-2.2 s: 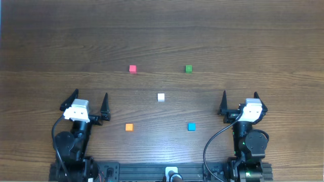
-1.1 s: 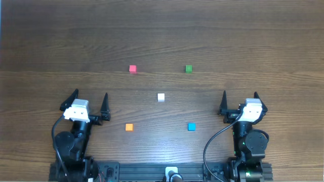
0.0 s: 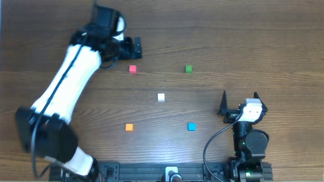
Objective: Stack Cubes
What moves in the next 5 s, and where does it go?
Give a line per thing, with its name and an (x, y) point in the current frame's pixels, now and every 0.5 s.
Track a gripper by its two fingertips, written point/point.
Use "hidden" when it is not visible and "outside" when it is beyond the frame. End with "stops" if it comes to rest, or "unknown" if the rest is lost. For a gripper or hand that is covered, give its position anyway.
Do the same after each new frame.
robot's left gripper: (117, 53)/(141, 50) (125, 68)/(145, 66) (126, 69)/(143, 69) (126, 68)/(138, 68) (131, 68)/(135, 68) (138, 71)/(143, 71) (165, 92)/(170, 91) (161, 96)/(166, 96) (159, 95)/(164, 94) stops

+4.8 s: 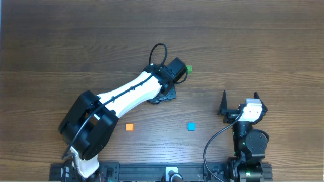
robot's left gripper: (159, 95)/(164, 94) (159, 95)/(164, 94) (152, 96)/(170, 93) (151, 92)/(176, 89) (123, 118)/(147, 115) (121, 119)/(143, 116) (123, 125)/(144, 122) (126, 127)/(139, 126) (130, 127)/(135, 126) (136, 116)/(141, 116) (159, 91)/(164, 90)

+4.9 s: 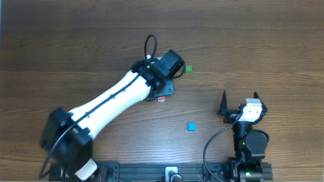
robot's left gripper: (158, 89)/(163, 89) (160, 92)/(166, 91) (159, 94)/(164, 93) (159, 94)/(164, 94) (159, 95)/(164, 94) (156, 95)/(167, 93) (151, 85)/(175, 80) (107, 39)/(137, 30) (33, 49)/(65, 40) (73, 83)/(101, 87) (79, 86)/(106, 91)

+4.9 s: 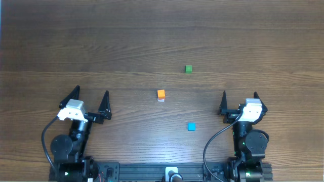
robot's right gripper: (226, 92)/(254, 93) (219, 91)/(246, 88) (211, 68)/(238, 63) (176, 62)/(199, 60) (180, 72)/(202, 71) (181, 70)/(202, 70) (183, 69)/(199, 70) (183, 70)/(194, 70) (185, 70)/(192, 70) (185, 71)/(189, 71) (174, 74)/(178, 74)

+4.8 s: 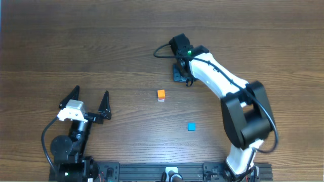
robot's right gripper: (182, 76)/(186, 76) (161, 87)/(165, 86) (156, 95)/(161, 94) (157, 94)/(161, 93) (159, 92)/(163, 92) (159, 91)/(163, 91) (156, 92)/(166, 91) (149, 93)/(173, 90) (171, 99)/(199, 97) (181, 129)/(204, 130) (178, 127)/(201, 128)

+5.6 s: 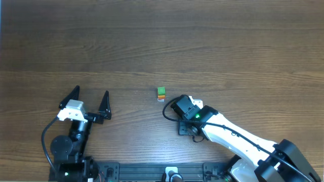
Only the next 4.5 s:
robot's right gripper: (183, 127)/(196, 127) (185, 127)/(195, 128) (187, 127)/(193, 127) (190, 128)/(194, 128) (175, 97)/(180, 97) (164, 87)/(168, 86) (160, 88)/(165, 88) stops

